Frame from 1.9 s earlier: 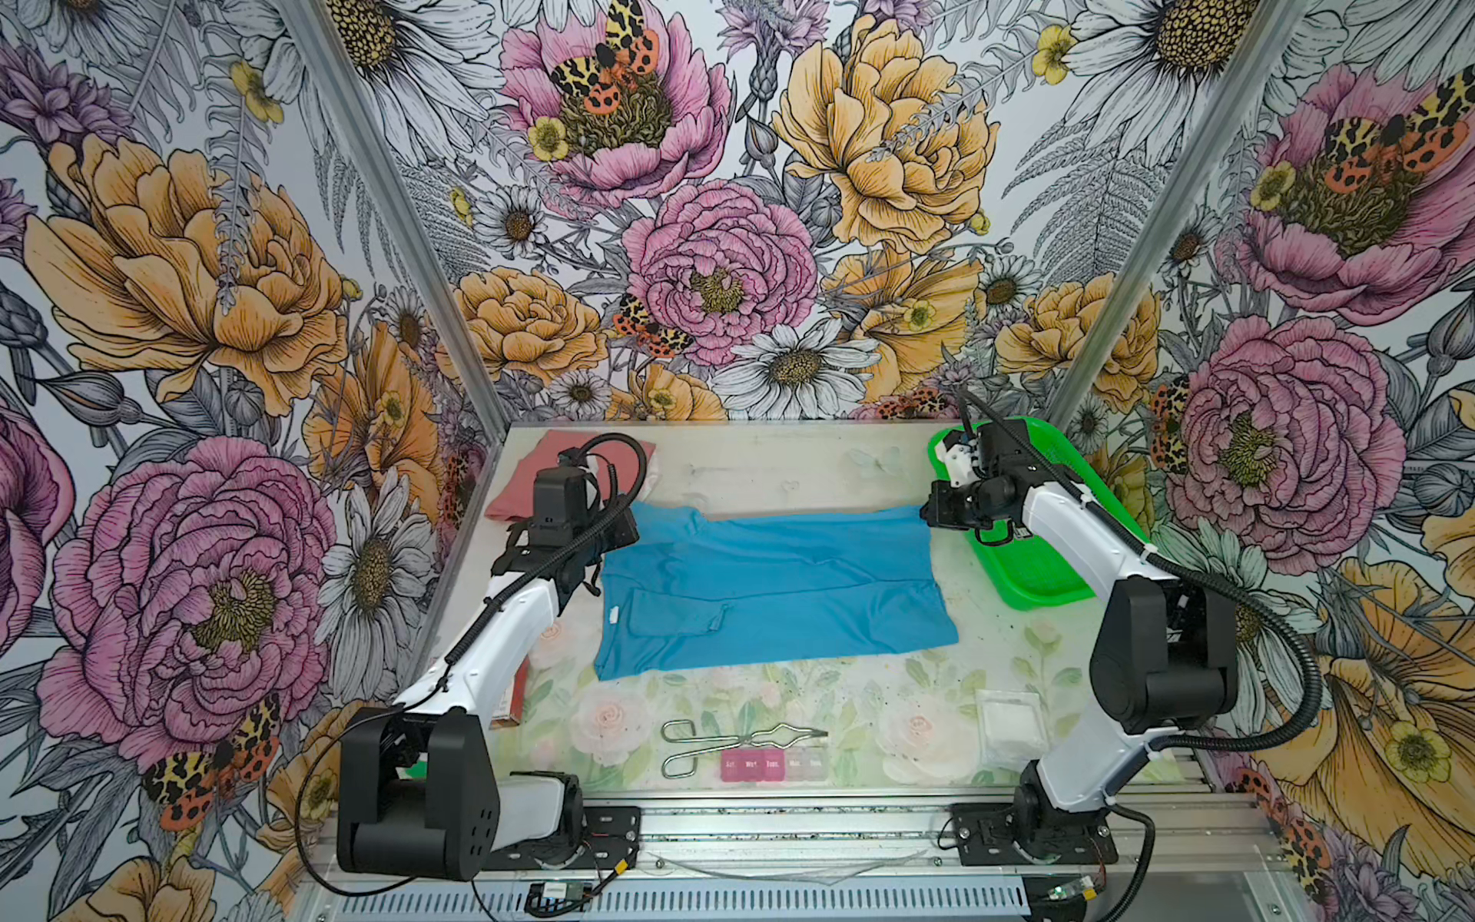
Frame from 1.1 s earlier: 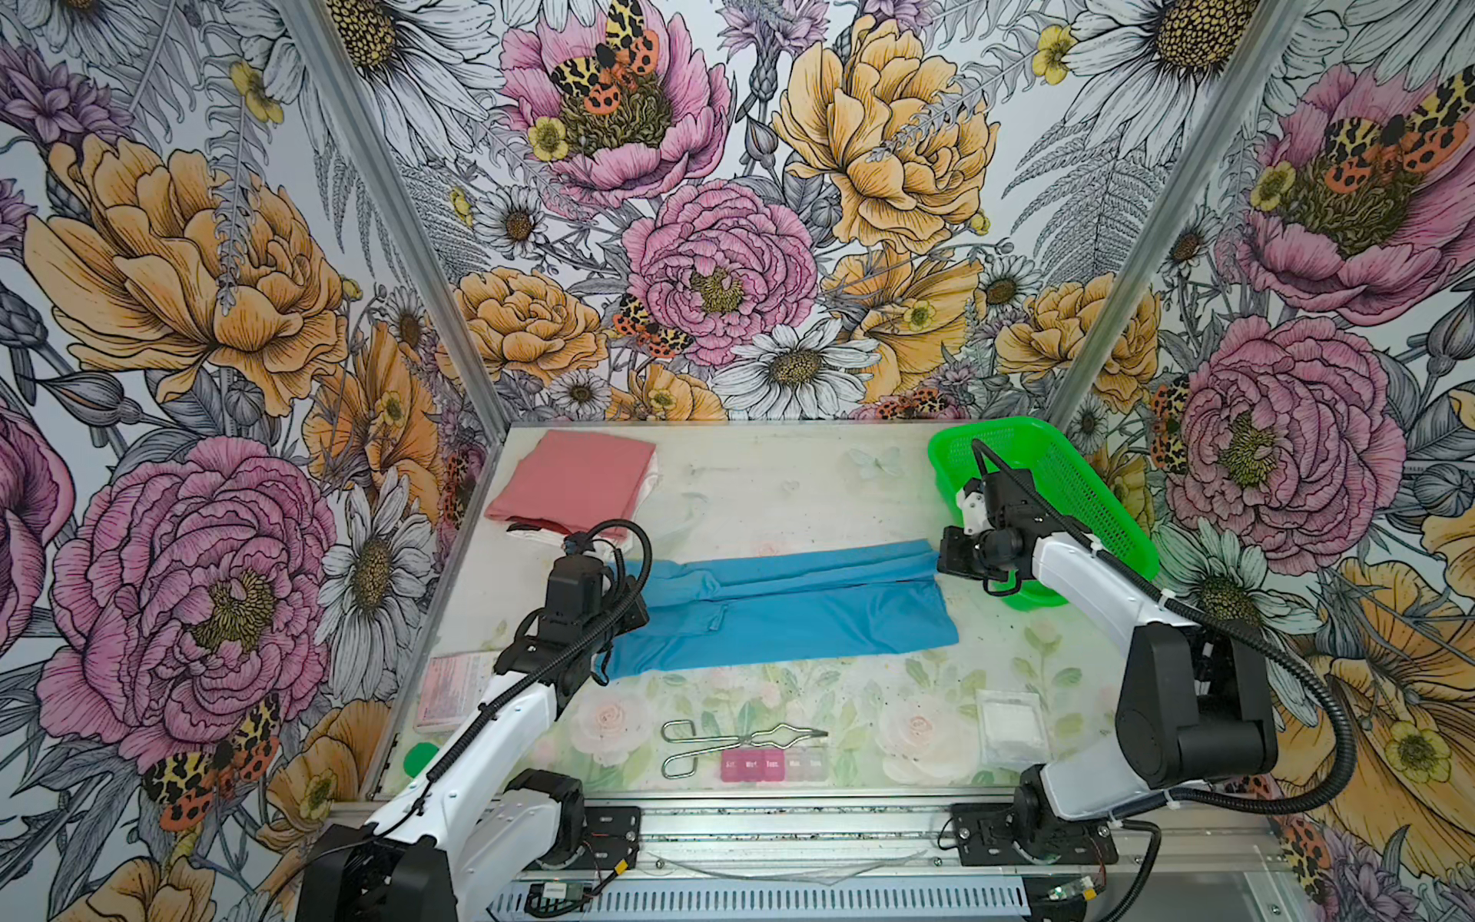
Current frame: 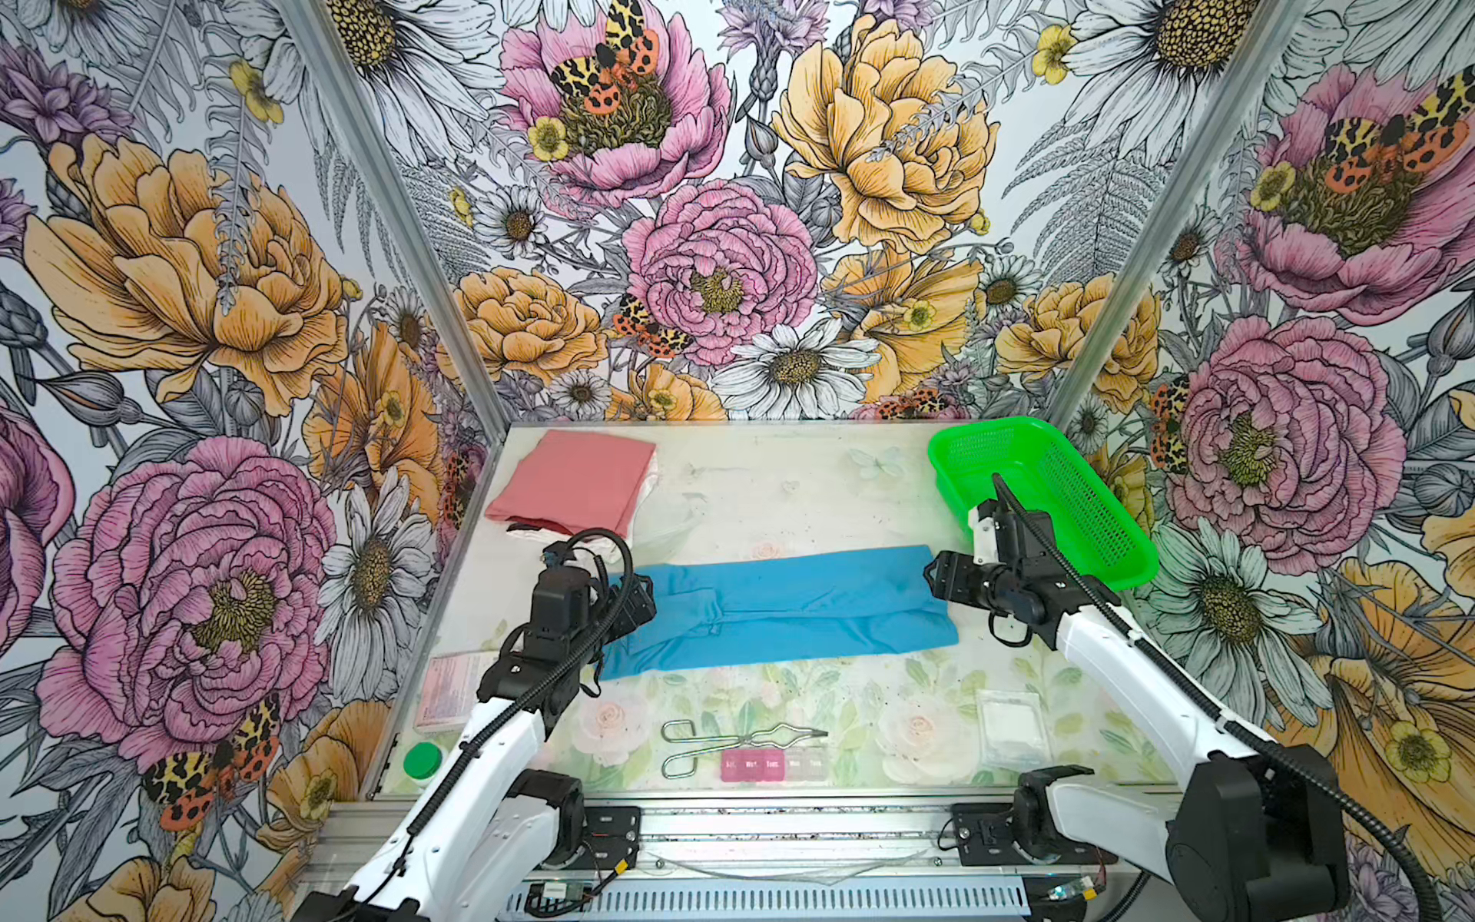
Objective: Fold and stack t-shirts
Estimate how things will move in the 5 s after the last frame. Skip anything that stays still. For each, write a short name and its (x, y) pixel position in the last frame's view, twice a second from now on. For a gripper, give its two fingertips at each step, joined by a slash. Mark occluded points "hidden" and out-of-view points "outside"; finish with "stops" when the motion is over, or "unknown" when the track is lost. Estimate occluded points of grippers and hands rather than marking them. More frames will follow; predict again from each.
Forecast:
blue t-shirt: (774, 611) (774, 613) (777, 612) (809, 599) (814, 577) (814, 570) (812, 568) (813, 569) (815, 569) (814, 569) (806, 549)
robot's left gripper: (599, 607)/(648, 582) (658, 596)/(704, 574) (670, 602)/(712, 574) (739, 538)/(780, 517) (789, 472)/(825, 457) (775, 473)/(813, 463) (751, 566)/(790, 556) (767, 549)/(808, 537) (804, 539)/(857, 536) (783, 558)/(835, 563) (767, 522)/(817, 524)
robot's right gripper: (926, 572)/(965, 581) (857, 590)/(907, 593) (860, 615)/(913, 615) (845, 679)/(899, 671) (777, 654)/(825, 643) (823, 611)/(871, 611) (817, 681)/(869, 671) (808, 665)/(861, 657) (884, 570)/(939, 581) (897, 565)/(952, 575) (886, 582)/(938, 588)

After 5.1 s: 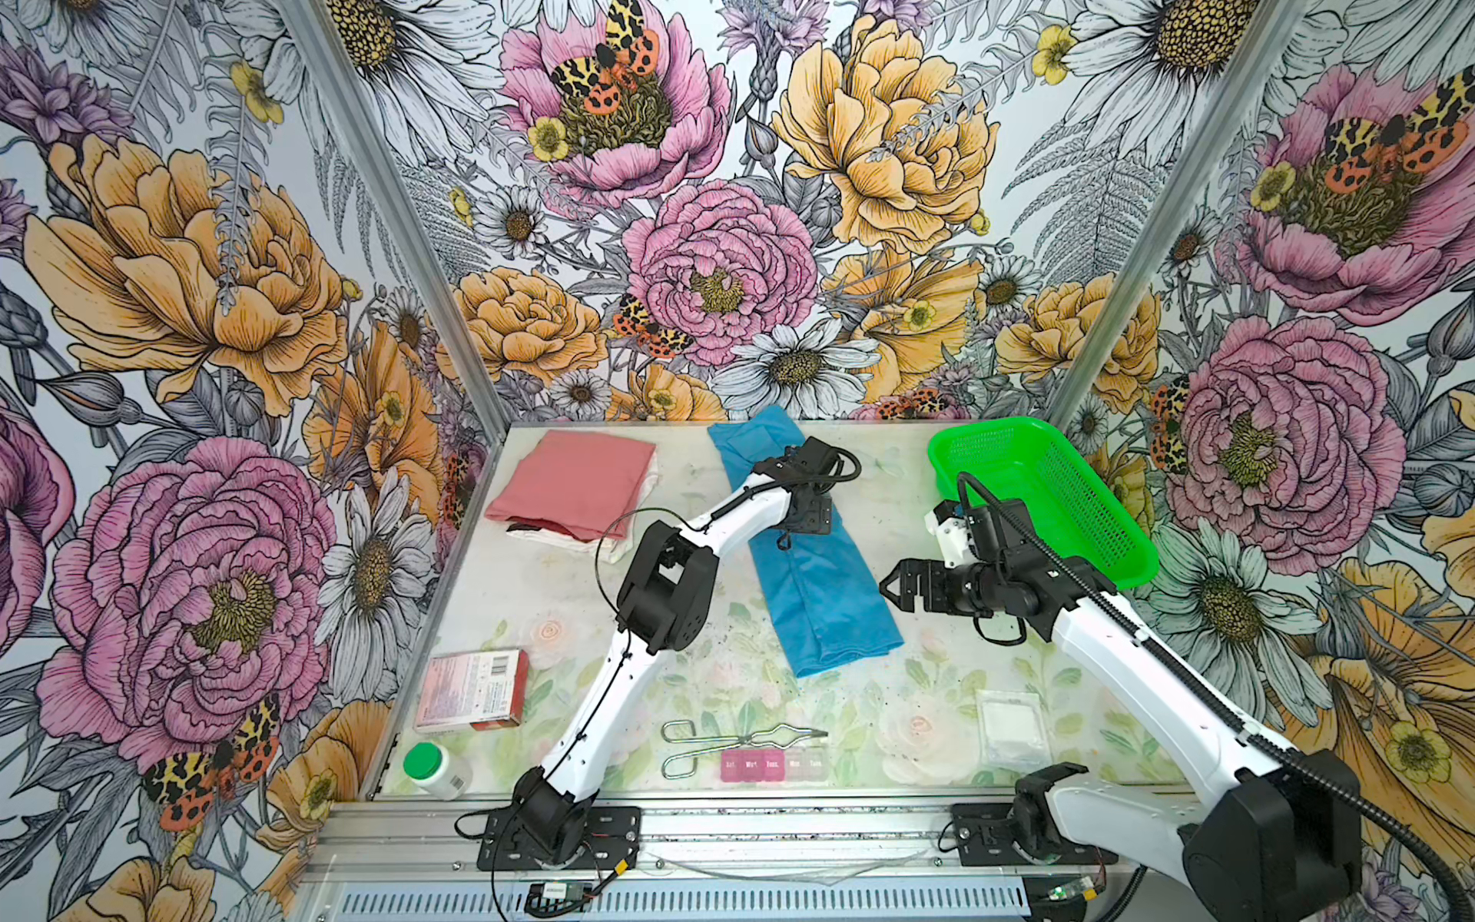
robot's left gripper: (767, 519)/(816, 522) (770, 549)/(825, 554) (789, 651)/(809, 652) (789, 666)/(810, 666) (793, 669)/(801, 669) (780, 667)/(782, 667) (755, 674)/(759, 674) (742, 674)/(770, 670) (759, 675)/(760, 675) (740, 699)/(741, 699) (727, 651)/(728, 651)
robot's right gripper: (881, 589)/(932, 593) (862, 625)/(913, 624) (864, 618)/(910, 614) (877, 613)/(913, 612) (886, 627)/(912, 627) (870, 634)/(897, 635) (861, 653)/(890, 654) (858, 654)/(877, 655) (859, 654)/(861, 654) (852, 673)/(854, 673) (833, 630)/(835, 630)

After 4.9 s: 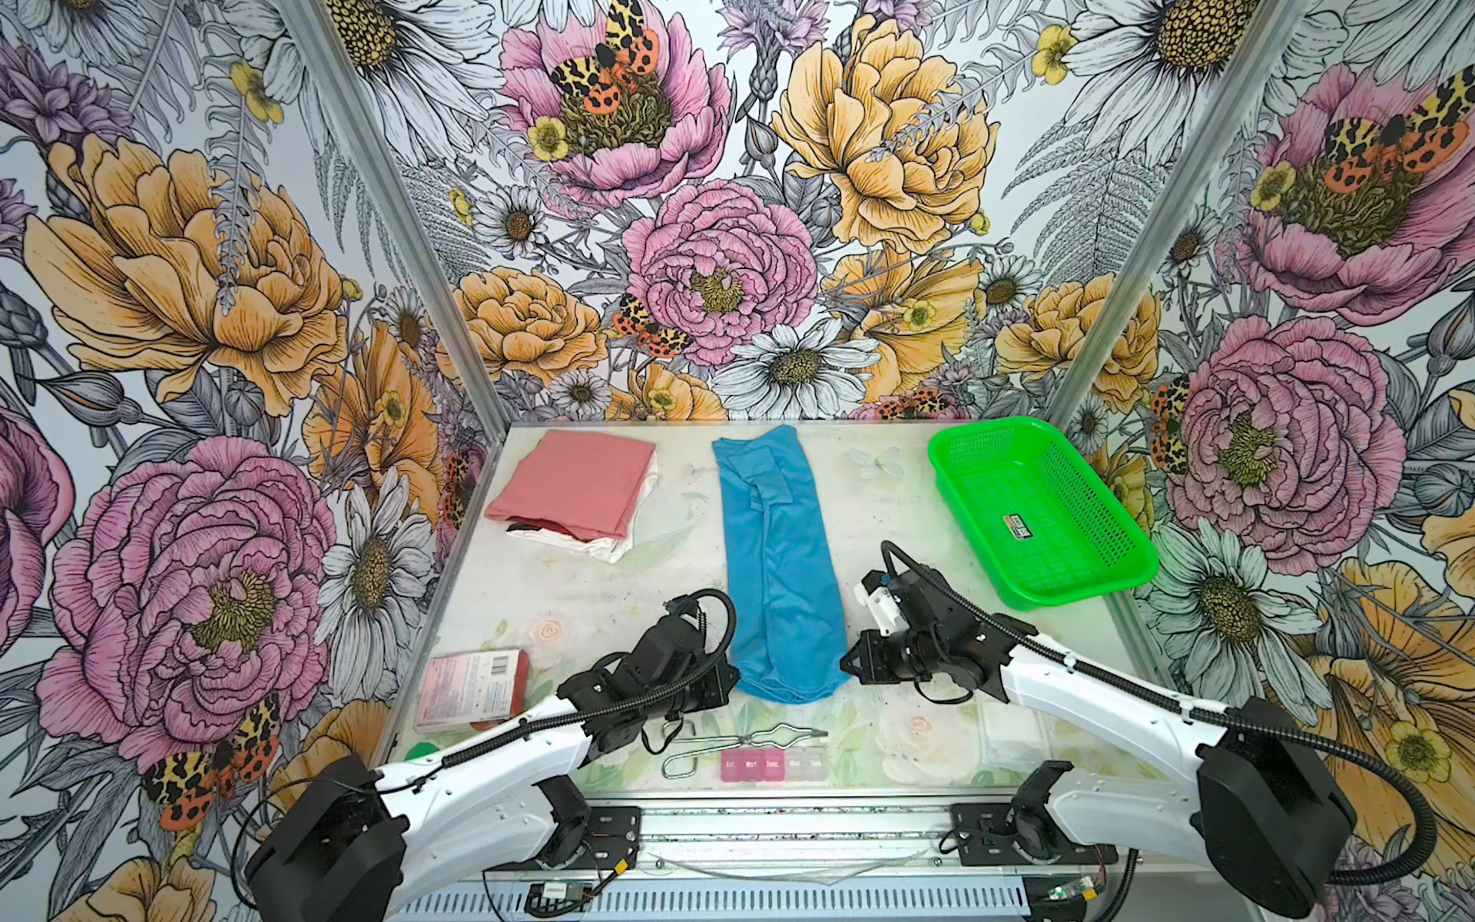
blue t-shirt: (779, 567) (779, 528) stops
robot's left gripper: (735, 675)/(736, 675) (735, 587)/(736, 586) (734, 538)/(735, 538) (732, 516)/(733, 515) (733, 515)/(736, 513) (712, 496)/(747, 477) (740, 548)/(771, 536) (736, 571)/(761, 560) (735, 582)/(758, 572) (740, 584)/(752, 579) (739, 605)/(740, 605)
robot's right gripper: (843, 664)/(844, 664) (828, 552)/(829, 552) (820, 518)/(821, 518) (820, 501)/(821, 502) (821, 492)/(828, 496) (817, 482)/(845, 495) (803, 536)/(833, 544) (833, 552)/(848, 554) (830, 556)/(845, 558) (837, 571)/(839, 571) (843, 586)/(844, 587)

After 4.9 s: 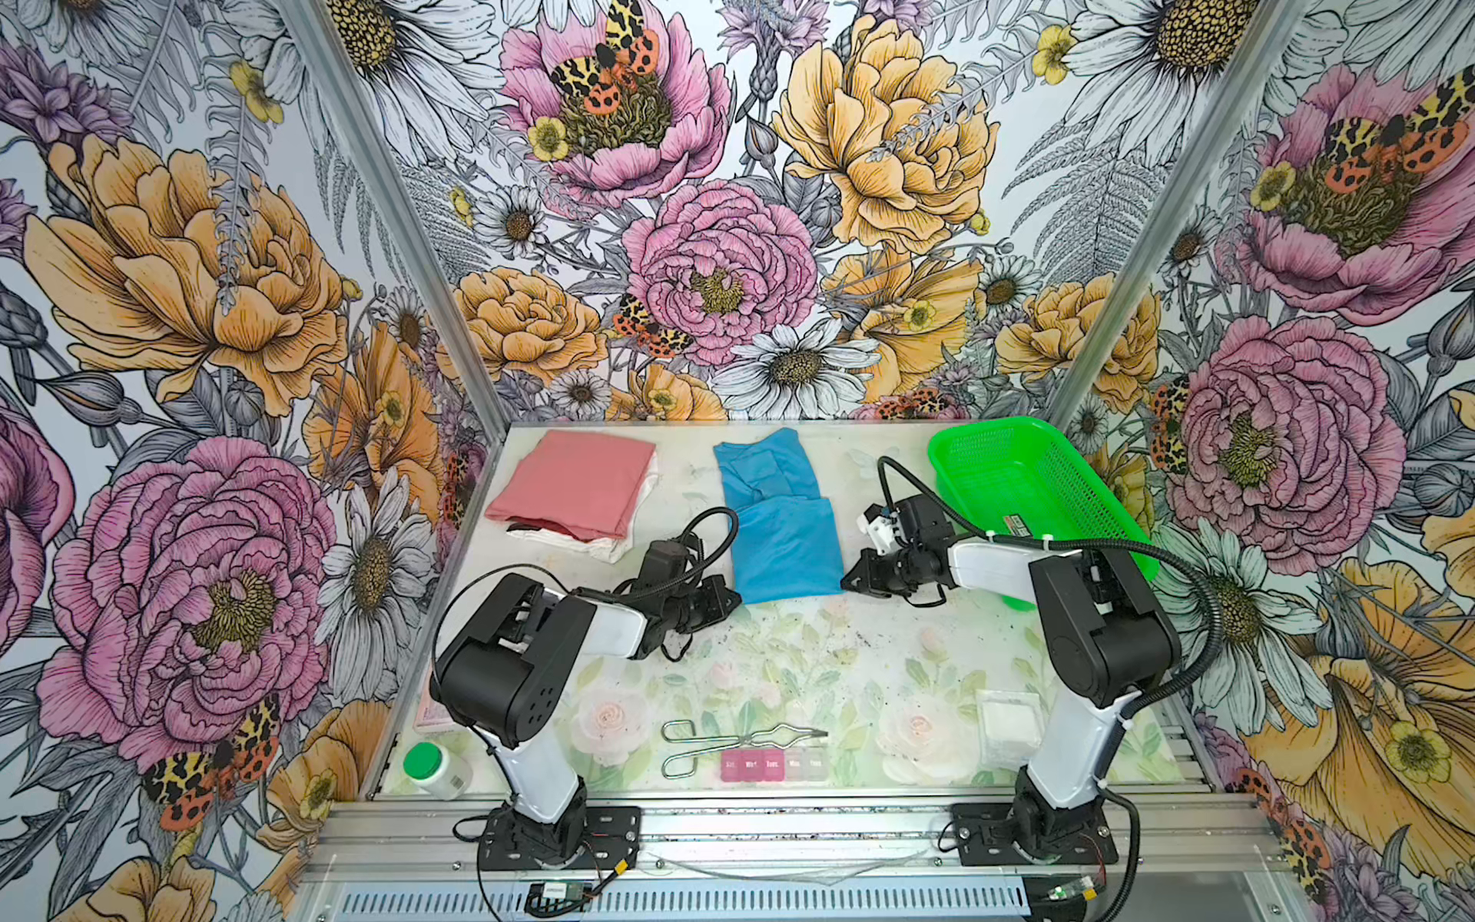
robot's left gripper: (740, 600)/(740, 600) (734, 631)/(735, 631) (727, 592)/(760, 580) (757, 614)/(786, 597) (743, 612)/(774, 595) (746, 558)/(775, 540) (727, 543)/(753, 523) (705, 545)/(735, 529) (717, 599)/(754, 588) (723, 619)/(763, 609) (726, 637)/(767, 628)
robot's right gripper: (843, 584)/(843, 585) (846, 618)/(847, 618) (826, 580)/(852, 584) (799, 606)/(825, 614) (804, 600)/(833, 609) (799, 531)/(825, 543) (803, 526)/(829, 539) (769, 528)/(791, 538) (760, 529)/(783, 540) (763, 499)/(784, 512) (778, 516)/(800, 530)

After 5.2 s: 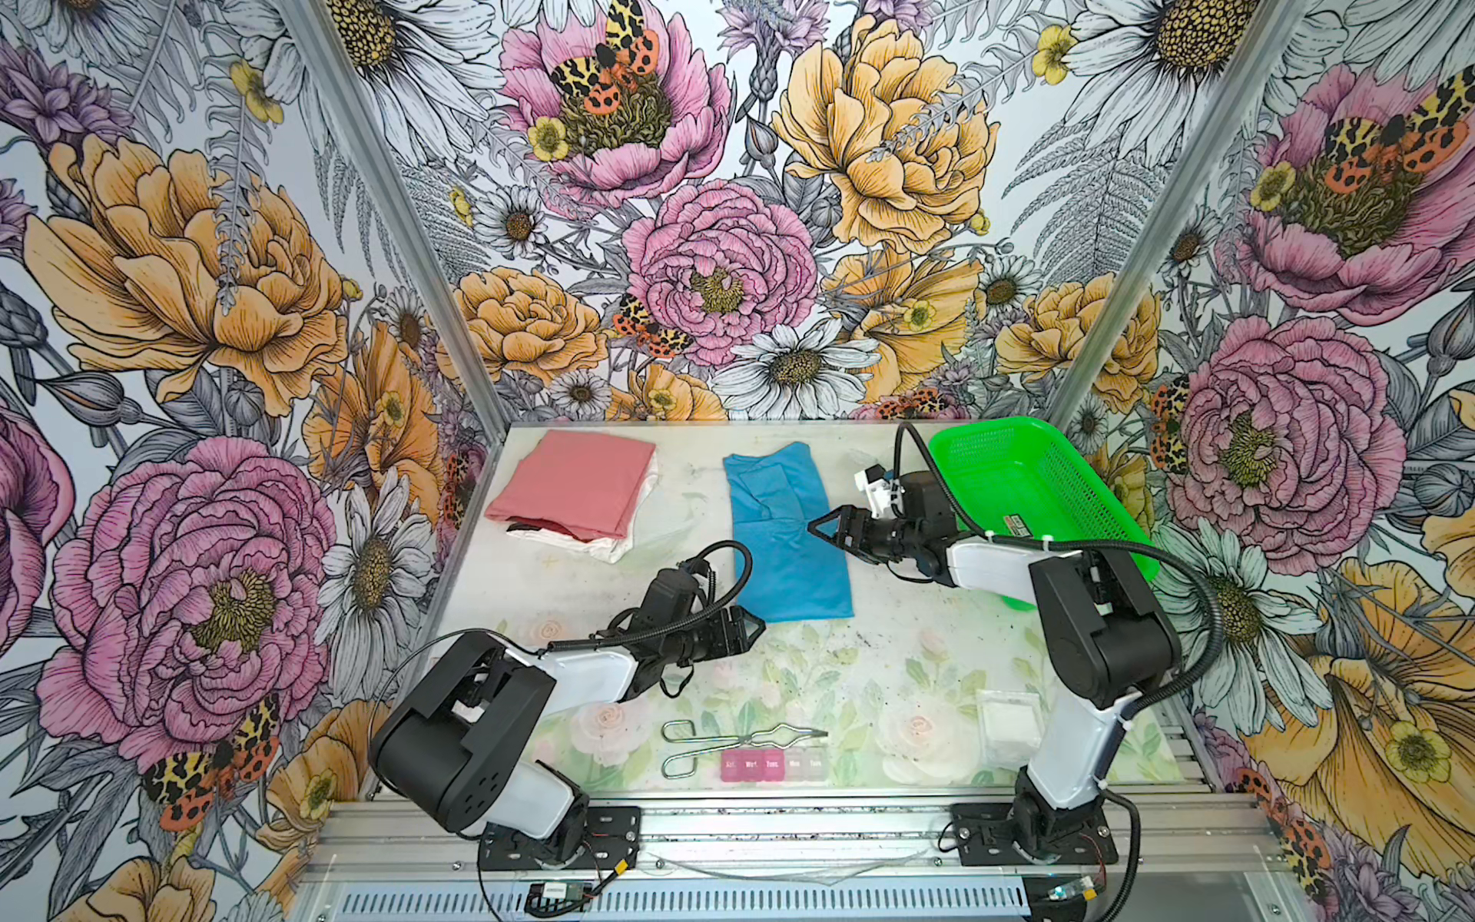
blue t-shirt: (786, 535) (786, 535) (786, 535) (786, 539) (784, 555) (781, 572) (776, 594) (775, 589) (776, 573) (772, 557) (759, 556)
robot's left gripper: (730, 634)/(763, 627) (737, 621)/(754, 616) (737, 625)/(752, 621) (745, 623)/(746, 622) (747, 628)/(747, 627) (740, 624)/(741, 624) (745, 638)/(746, 639) (722, 589)/(723, 589) (722, 540)/(722, 539) (710, 543)/(710, 542) (685, 563)/(691, 554)
robot's right gripper: (808, 527)/(831, 539) (847, 610)/(867, 616) (842, 612)/(855, 616) (846, 612)/(847, 612) (842, 625)/(843, 625) (842, 621)/(843, 621) (838, 626)/(839, 626) (833, 571)/(834, 571) (816, 520)/(817, 521) (793, 497)/(794, 498) (768, 475)/(789, 485)

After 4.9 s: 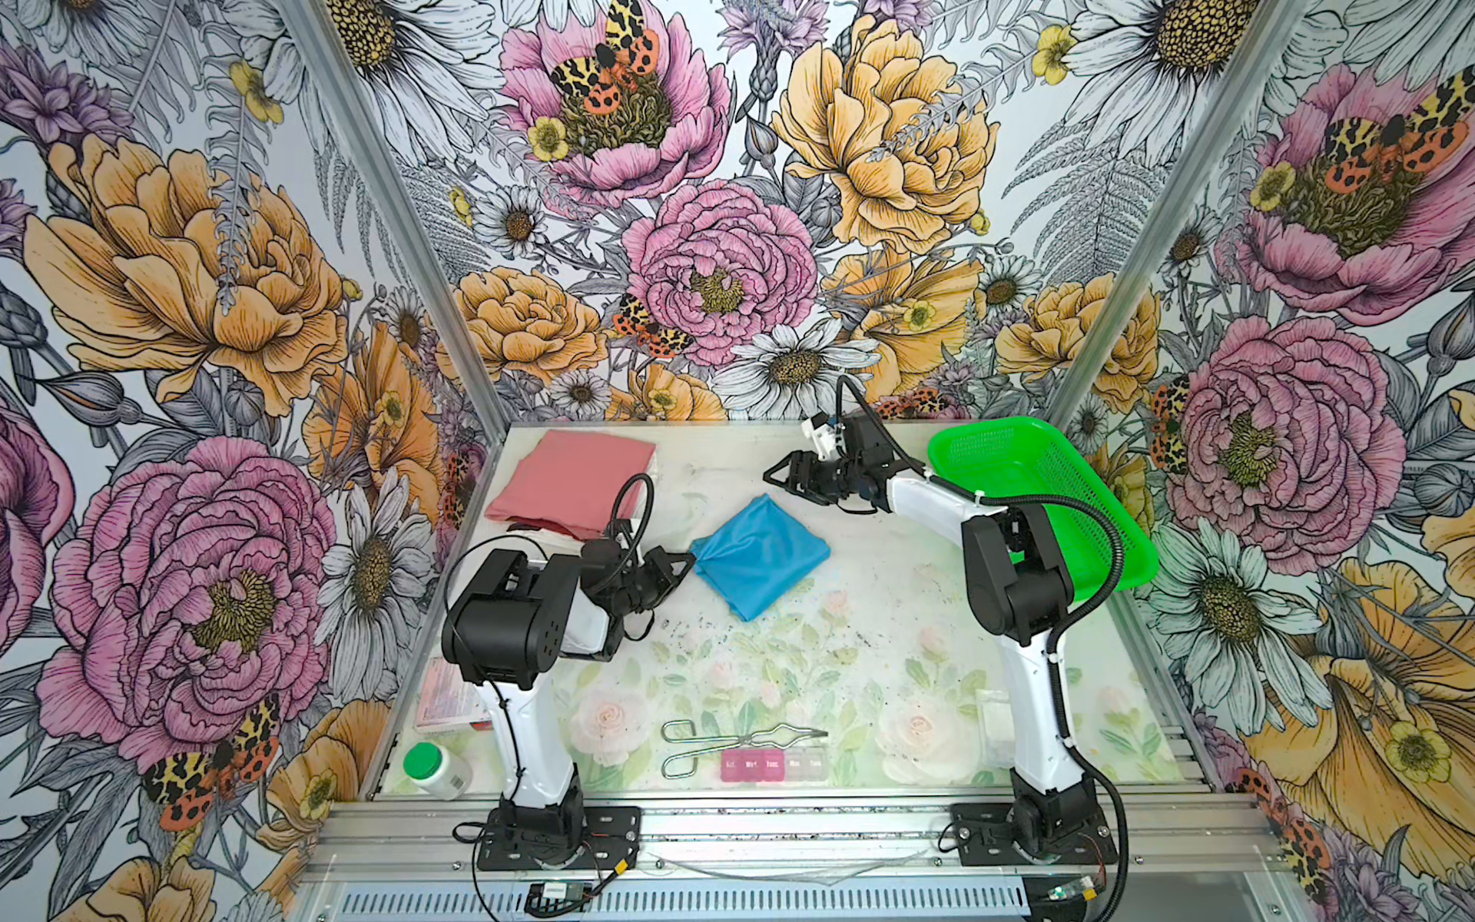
robot's left gripper: (693, 558)/(694, 558) (680, 545)/(699, 524) (693, 582)/(727, 574) (700, 600)/(739, 589) (711, 581)/(748, 571) (716, 587)/(752, 576) (730, 573)/(760, 558) (735, 553)/(763, 537) (735, 566)/(763, 549) (733, 583)/(763, 567) (722, 563)/(757, 553)
robot's right gripper: (767, 474)/(787, 485) (751, 499)/(775, 507) (713, 494)/(738, 504) (742, 489)/(766, 503) (768, 543)/(793, 554) (787, 534)/(814, 544) (769, 524)/(791, 539) (788, 510)/(811, 527) (790, 495)/(813, 512) (796, 501)/(820, 518) (807, 495)/(834, 507)

